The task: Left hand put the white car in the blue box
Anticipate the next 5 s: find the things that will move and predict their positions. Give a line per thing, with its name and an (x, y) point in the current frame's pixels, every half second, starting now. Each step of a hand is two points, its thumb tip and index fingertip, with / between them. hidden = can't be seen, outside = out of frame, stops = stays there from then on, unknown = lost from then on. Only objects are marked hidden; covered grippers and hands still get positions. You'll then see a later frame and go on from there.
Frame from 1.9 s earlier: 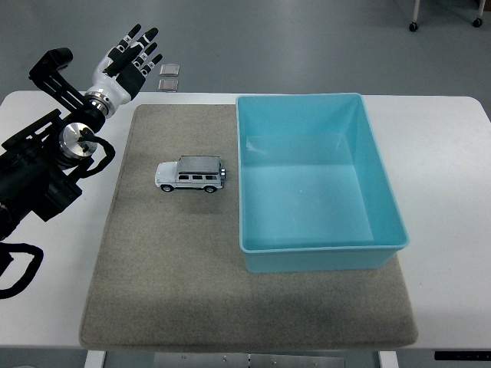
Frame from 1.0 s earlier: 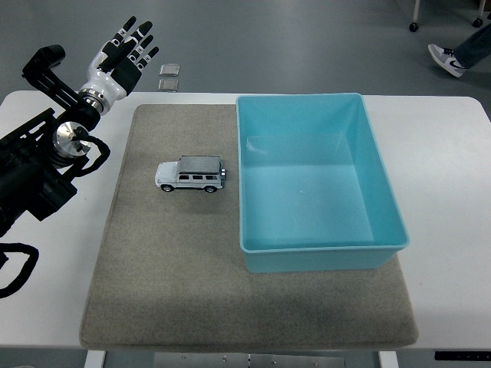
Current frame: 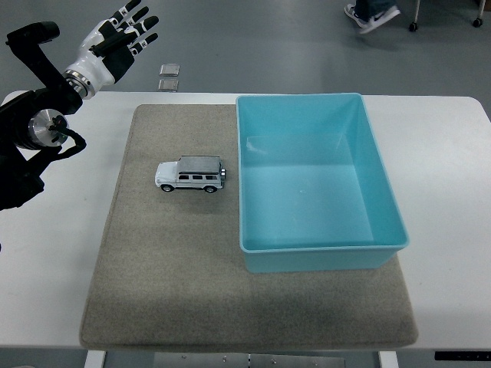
white toy car: (191, 174) (191, 174) (191, 174) (191, 174) (191, 174) (191, 174) (191, 174) (191, 174) (191, 171) (192, 157) (204, 122)
left robot hand: (156, 18)/(139, 0) (183, 67)/(177, 25) (202, 103)/(207, 46) (199, 137)/(218, 79) (181, 172)/(217, 123) (178, 184)/(219, 141) (185, 186)/(223, 146) (193, 186)/(224, 154) (199, 179)/(219, 154) (200, 164)/(218, 139) (211, 130)/(230, 102)

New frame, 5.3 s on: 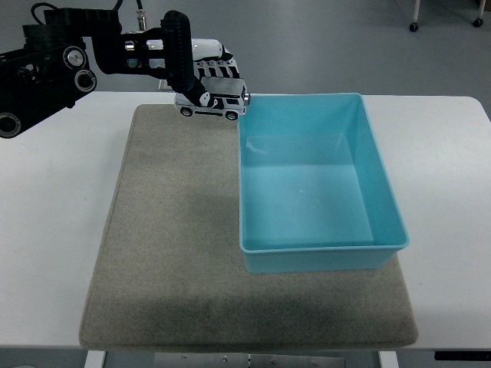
white toy car: (213, 98) (255, 107) (281, 127) (283, 150) (281, 168) (283, 174) (286, 176) stops
left robot hand: (219, 107)/(239, 77) (261, 116)/(282, 87) (287, 136)/(310, 108) (290, 158)/(311, 132) (289, 176)/(308, 151) (289, 182)/(311, 153) (287, 170)/(318, 126) (285, 112)/(309, 51) (250, 57)/(247, 8) (208, 20)/(192, 0) (173, 0)/(155, 0)

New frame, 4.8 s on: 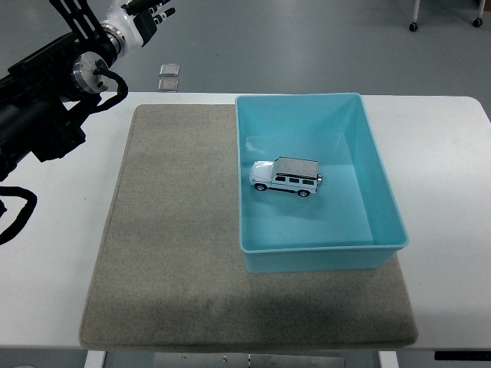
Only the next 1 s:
left robot hand: (176, 0)/(156, 0) (167, 1)/(155, 0) (163, 2)/(153, 0)

